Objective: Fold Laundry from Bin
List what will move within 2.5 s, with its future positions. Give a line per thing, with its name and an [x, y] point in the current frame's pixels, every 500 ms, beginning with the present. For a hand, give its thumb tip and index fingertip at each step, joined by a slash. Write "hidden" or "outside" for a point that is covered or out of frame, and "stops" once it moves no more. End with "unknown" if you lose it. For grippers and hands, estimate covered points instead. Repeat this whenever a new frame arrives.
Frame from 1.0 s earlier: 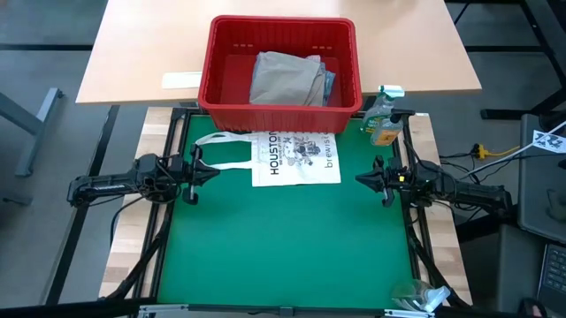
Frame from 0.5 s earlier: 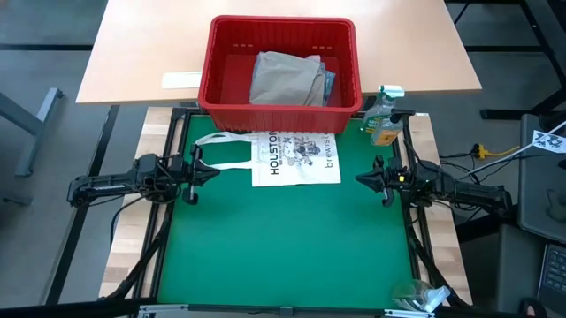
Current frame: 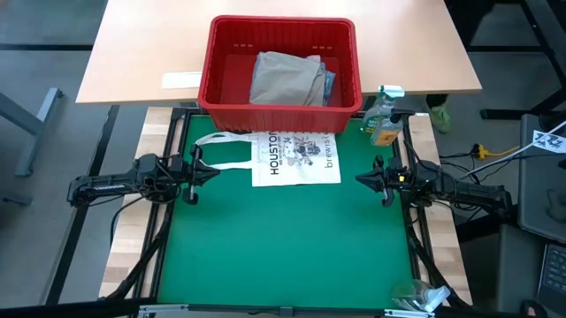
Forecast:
human hand: outside [499, 51]/[491, 56] [536, 95]/[527, 98] outside outside outside

